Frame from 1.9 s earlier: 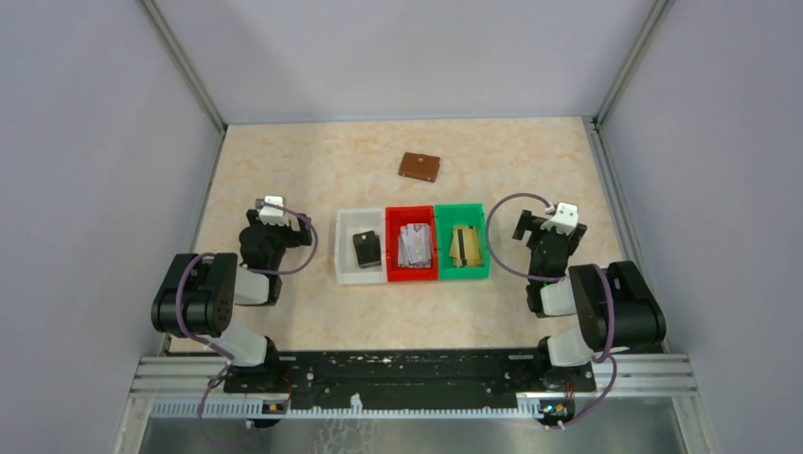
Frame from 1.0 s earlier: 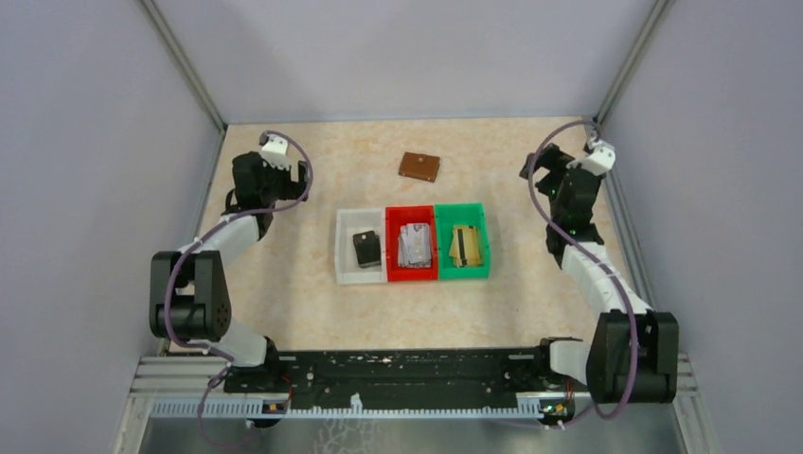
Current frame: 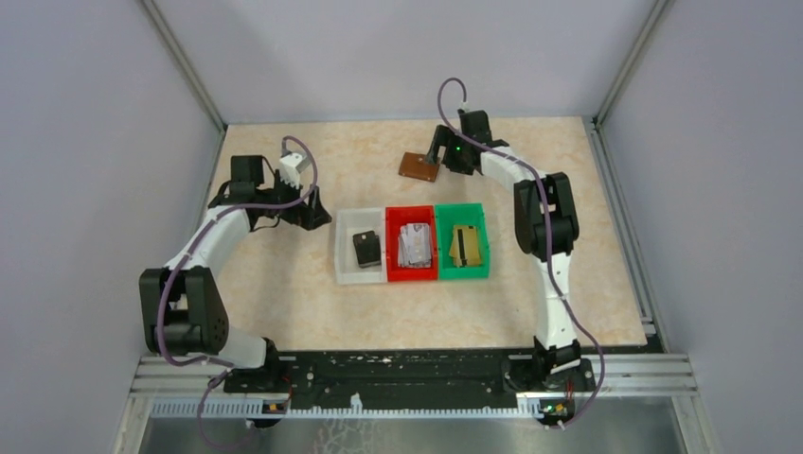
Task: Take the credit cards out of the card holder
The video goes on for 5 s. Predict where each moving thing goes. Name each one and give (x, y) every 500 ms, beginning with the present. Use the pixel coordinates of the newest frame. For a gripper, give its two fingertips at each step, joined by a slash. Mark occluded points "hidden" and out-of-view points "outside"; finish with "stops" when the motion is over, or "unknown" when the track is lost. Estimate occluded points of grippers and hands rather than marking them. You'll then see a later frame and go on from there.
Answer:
brown leather card holder: (419, 167) (419, 167) (415, 166) (415, 161) (414, 156) (419, 150) (431, 190) (417, 253) (395, 276) (400, 288) (406, 297)
joined white, red and green card bins: (412, 243) (412, 243) (412, 243) (412, 243) (412, 243) (412, 243) (412, 243) (407, 256) (412, 228) (413, 221) (413, 216)
robot's left gripper: (308, 205)/(331, 218) (317, 210)/(336, 223) (317, 215)/(336, 227) (316, 216)/(335, 228) (316, 216)/(335, 228) (318, 218)/(337, 230) (338, 231)/(344, 233) (348, 216)/(348, 216) (347, 204)/(347, 204) (345, 196)/(349, 194) (321, 200)/(346, 196)
robot's right gripper: (424, 162)/(448, 169) (424, 162)/(441, 168) (422, 162)/(430, 166) (422, 166)/(422, 166) (420, 145)/(420, 145) (425, 140)/(425, 140) (442, 181)/(442, 181) (425, 241)/(425, 241) (401, 261)/(401, 261) (405, 273)/(405, 273) (417, 275)/(442, 280)

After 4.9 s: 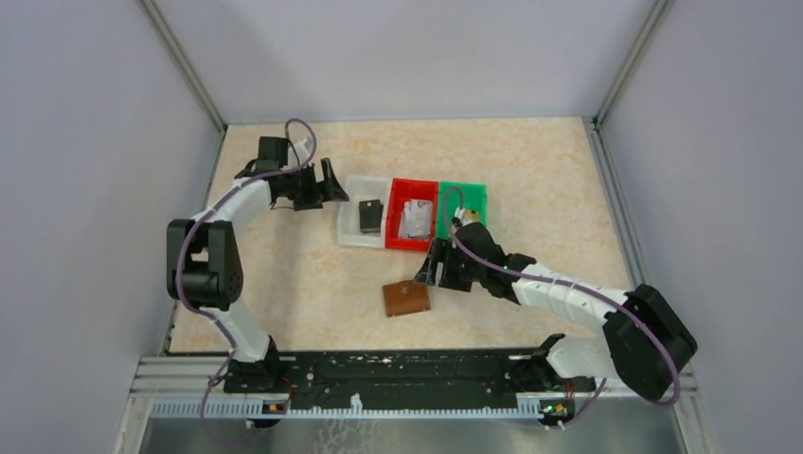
brown leather card holder: (406, 297) (406, 297) (406, 297) (398, 304) (384, 286) (370, 268) (360, 259) (355, 253) (356, 257) (355, 264) (352, 266)
robot's left gripper: (324, 204)/(348, 198) (321, 204)/(342, 211) (319, 204)/(339, 215) (322, 208)/(338, 221) (332, 230)/(341, 246) (341, 241)/(339, 266) (344, 241)/(340, 265) (348, 245)/(342, 262) (344, 249)/(344, 251) (346, 264)/(346, 267) (345, 263)/(345, 266)
robot's right gripper: (415, 279)/(437, 283) (409, 276)/(438, 273) (410, 291)/(432, 288) (413, 293)/(413, 293) (398, 278)/(398, 278) (380, 255)/(380, 255) (373, 251)/(373, 251) (368, 243)/(368, 243) (369, 243)/(384, 226) (361, 259)/(370, 233) (355, 277)/(358, 265)

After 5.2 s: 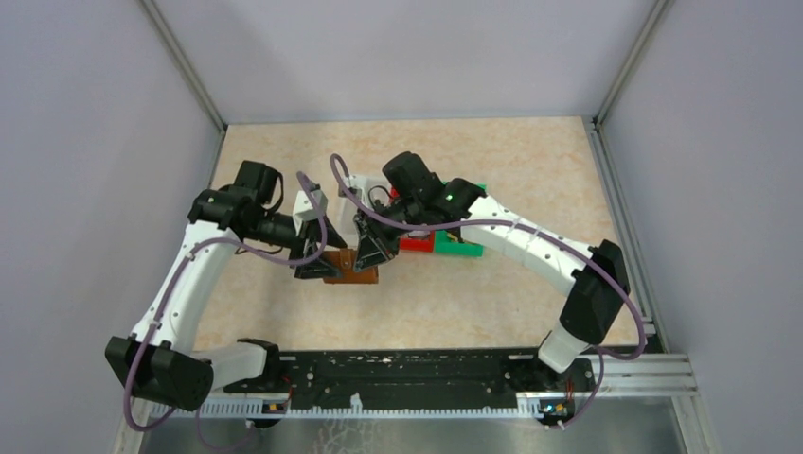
brown leather card holder: (351, 266) (355, 249) (360, 234) (361, 226) (358, 221) (351, 217) (341, 219) (342, 223) (343, 225) (346, 229) (350, 238)
robot's left gripper: (348, 246)/(344, 275) (336, 208)/(344, 231) (344, 214)/(347, 223) (346, 223)/(347, 228) (345, 220)/(345, 220) (336, 214)/(337, 214) (333, 217)/(333, 217) (335, 222)/(335, 222) (335, 223)/(335, 223) (336, 228)/(336, 229) (339, 235)/(339, 235)
robot's right gripper: (355, 267)/(356, 266) (373, 242)/(374, 241) (366, 243)/(367, 242) (368, 233)/(369, 232) (359, 235)/(366, 229) (362, 221)/(387, 214) (343, 228)/(364, 224) (345, 223)/(358, 221) (352, 220)/(353, 219) (364, 216)/(364, 216) (382, 221)/(382, 221)

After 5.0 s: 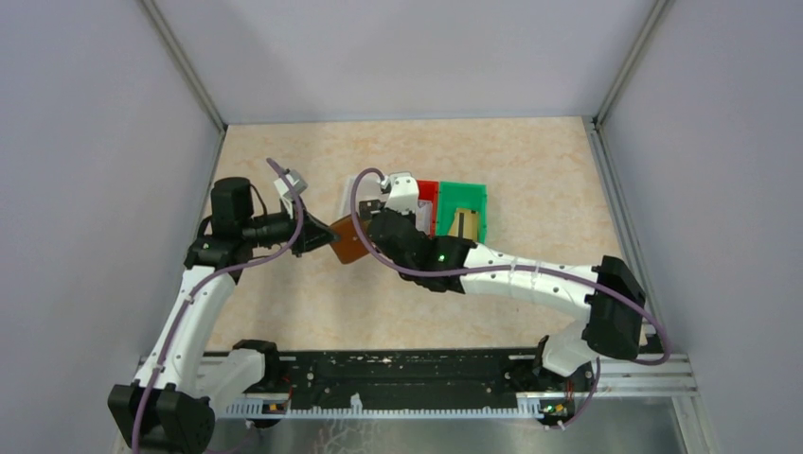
robot's right gripper: (382, 222)/(382, 222) (366, 220)/(392, 217) (376, 233)/(407, 225) (369, 252)/(396, 240) (357, 259)/(381, 245) (364, 264)/(387, 250) (378, 264)/(396, 245) (365, 257)/(381, 238) (368, 244)/(374, 232) (373, 234)/(373, 234) (372, 233)/(372, 233)

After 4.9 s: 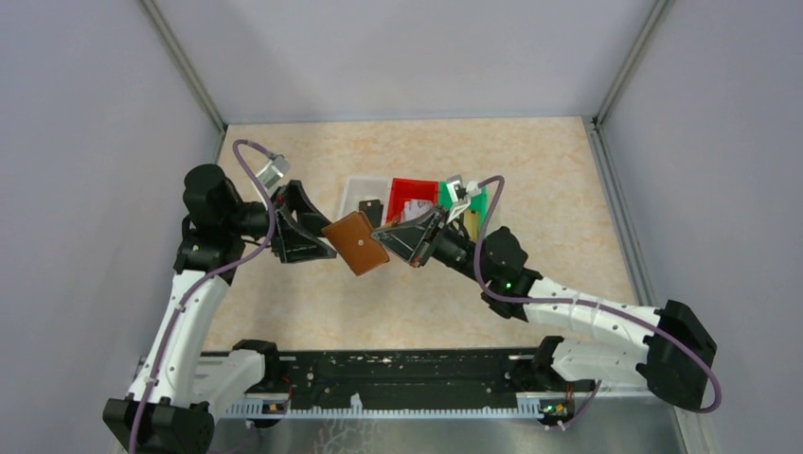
brown leather card holder: (356, 242) (357, 246) (357, 252) (362, 260) (356, 272) (352, 278) (352, 270) (355, 248) (356, 241) stops
robot's left gripper: (343, 236)/(336, 255) (339, 244)/(339, 244) (338, 250)/(338, 250) (343, 236)/(334, 266) (341, 235)/(337, 271) (340, 255)/(339, 265) (339, 263)/(339, 263) (339, 240)/(339, 240) (339, 230)/(339, 230) stops
robot's right gripper: (374, 231)/(374, 231) (368, 234)/(368, 234) (370, 233)/(370, 232) (368, 235)/(368, 235) (353, 245)/(353, 245) (336, 247)/(336, 247) (342, 238)/(345, 228) (406, 261)/(409, 243) (396, 267)/(399, 257) (391, 267)/(393, 259) (385, 255)/(387, 249)

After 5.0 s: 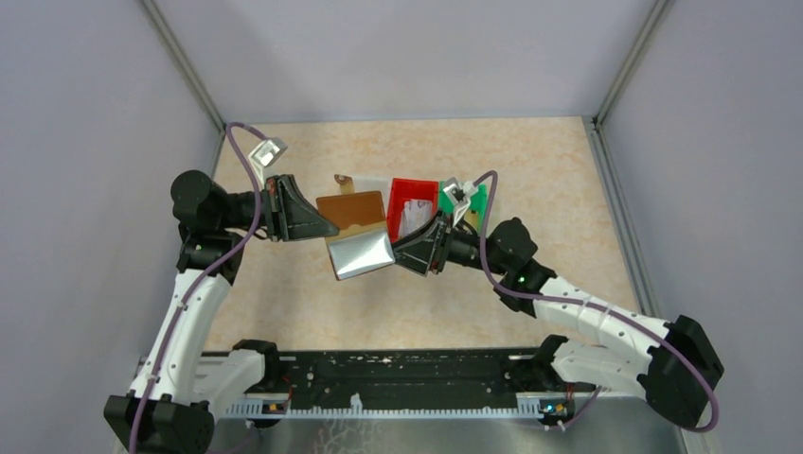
brown leather card holder: (355, 236) (355, 237) (354, 243) (359, 249) (371, 245) (356, 250) (353, 244) (353, 236) (352, 231) (348, 224) (346, 219)
robot's left gripper: (339, 230)/(339, 230) (338, 231)/(338, 231) (338, 238)/(338, 238) (342, 229)/(336, 248) (336, 248)/(333, 256) (339, 243)/(333, 260) (340, 238)/(340, 238) (340, 228)/(340, 228) stops
robot's right gripper: (385, 254)/(387, 248) (367, 245)/(369, 236) (361, 236)/(361, 233) (364, 236)/(364, 236) (377, 233)/(377, 233) (358, 240)/(358, 240) (355, 241)/(355, 236) (387, 265)/(387, 261) (385, 262)/(385, 261) (379, 252)/(380, 252) (375, 246)/(376, 245)

